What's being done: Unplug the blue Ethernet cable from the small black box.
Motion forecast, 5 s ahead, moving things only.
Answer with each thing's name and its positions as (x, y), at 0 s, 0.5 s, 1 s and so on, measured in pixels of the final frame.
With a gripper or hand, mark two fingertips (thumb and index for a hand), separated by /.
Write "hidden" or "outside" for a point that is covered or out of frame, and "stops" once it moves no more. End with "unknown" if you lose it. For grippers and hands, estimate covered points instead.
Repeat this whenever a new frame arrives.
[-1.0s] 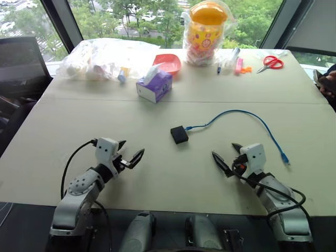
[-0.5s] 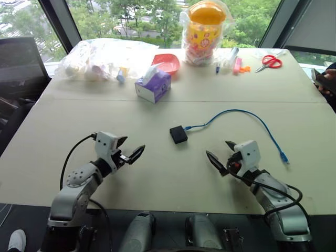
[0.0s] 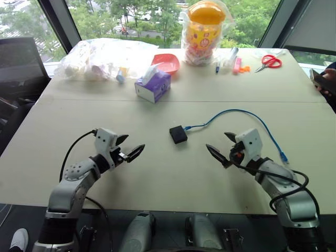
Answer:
small black box: (178, 135) (175, 134) (173, 134) (172, 129) (175, 109) (166, 105) (165, 110) (162, 124) (159, 122) (160, 120) (161, 119)
blue Ethernet cable: (243, 124) (239, 123) (238, 123) (237, 121) (243, 118) (238, 119) (237, 121) (232, 129) (229, 129) stops
left gripper: (129, 135)/(145, 144) (129, 129)/(144, 139) (125, 130)/(140, 140) (124, 127)/(139, 136) (133, 110)/(146, 116) (161, 103)/(165, 110) (167, 106)/(168, 111) (166, 119)/(165, 125) (163, 116)/(162, 123) (164, 114)/(163, 121) (164, 113)/(164, 119)
right gripper: (206, 144)/(224, 132) (200, 130)/(207, 113) (188, 132)/(192, 116) (180, 127)/(181, 118) (186, 107)/(185, 104) (181, 103)/(181, 97) (180, 107)/(181, 100) (183, 127)/(191, 101) (178, 124)/(181, 113) (173, 122)/(178, 113) (170, 120)/(175, 113)
human hand: (323, 76)/(318, 88) (316, 75)/(310, 82) (312, 73)/(306, 79) (308, 71)/(303, 78) (311, 71)/(305, 78) (307, 70)/(302, 78) stops

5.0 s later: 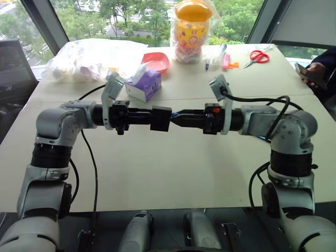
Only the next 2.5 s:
blue Ethernet cable: (230, 127) (230, 129) (231, 130) (234, 139) (235, 140) (237, 148)
left gripper: (164, 113)/(164, 119) (164, 114)/(163, 120) (159, 115)/(158, 122) (165, 118)/(165, 124) (167, 115)/(171, 123) (157, 120)/(168, 131)
right gripper: (170, 120)/(175, 113) (171, 118)/(174, 114) (176, 117)/(177, 114) (208, 114)/(210, 112) (209, 108)/(227, 104) (204, 100)/(224, 97)

